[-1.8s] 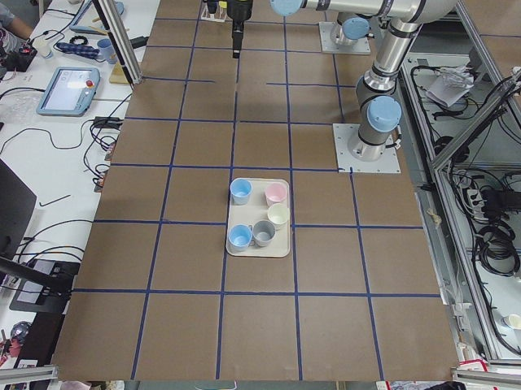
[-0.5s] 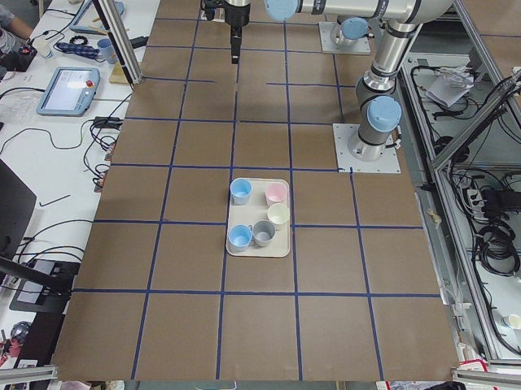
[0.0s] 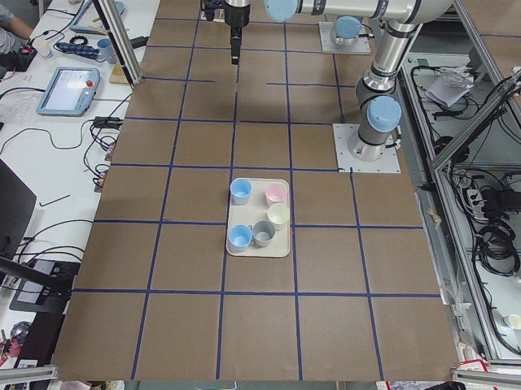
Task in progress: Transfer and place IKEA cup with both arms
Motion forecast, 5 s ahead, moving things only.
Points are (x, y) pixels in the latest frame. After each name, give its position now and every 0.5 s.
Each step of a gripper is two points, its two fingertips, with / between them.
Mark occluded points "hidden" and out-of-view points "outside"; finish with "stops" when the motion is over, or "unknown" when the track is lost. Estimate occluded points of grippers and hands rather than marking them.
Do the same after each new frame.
robot's left gripper: (235, 65)/(235, 49) (235, 65)/(235, 50) (235, 65)/(235, 50) (233, 66)/(234, 50) (233, 66)/(233, 50) (233, 66)/(233, 51) (232, 66)/(233, 51) (232, 66)/(232, 50) (231, 65)/(232, 49) (231, 61)/(231, 45) (231, 52)/(230, 32)

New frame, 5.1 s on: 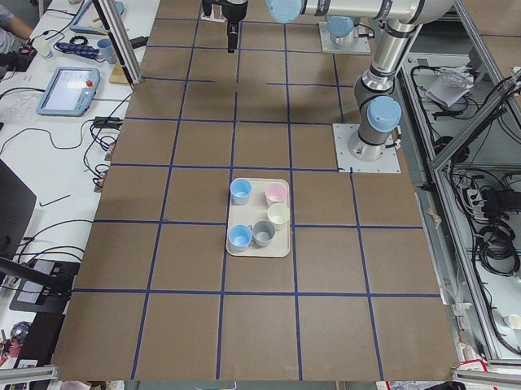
robot's left gripper: (231, 50)/(230, 29) (229, 27)/outside outside outside outside outside outside outside outside outside outside

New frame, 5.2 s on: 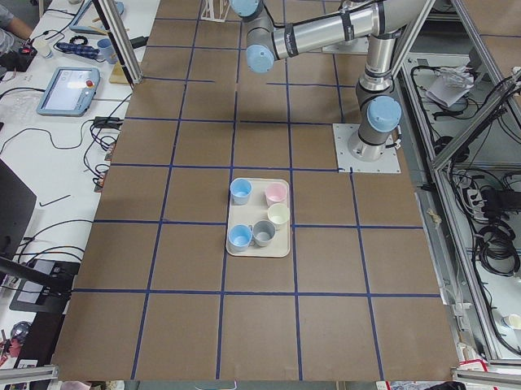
yellow cup: hidden hidden hidden hidden hidden hidden hidden (220, 103) (220, 134) (221, 185) (225, 203)
robot's left gripper: outside outside outside outside outside outside (197, 34)/(197, 33) (212, 79)/(212, 78) (225, 123)/(225, 122) (225, 177)/(225, 176) (225, 199)/(226, 198)

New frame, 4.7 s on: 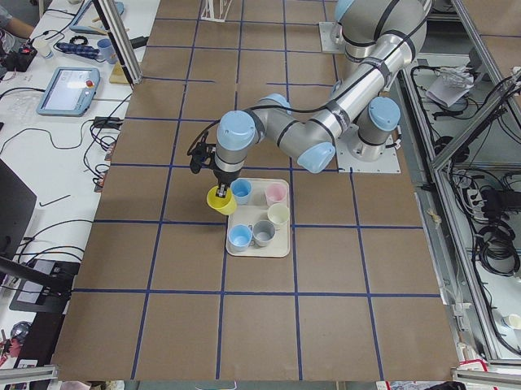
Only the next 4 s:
yellow cup: (221, 201) (226, 204) (231, 208) (236, 211) (239, 211) stops
robot's left gripper: (223, 189)/(223, 188) (228, 199)/(228, 198) (232, 200)/(232, 199) (237, 202)/(237, 200) (234, 205)/(236, 189) (212, 163)/(214, 146) (208, 90)/(210, 73) (228, 53)/(228, 37) (234, 55)/(234, 39)

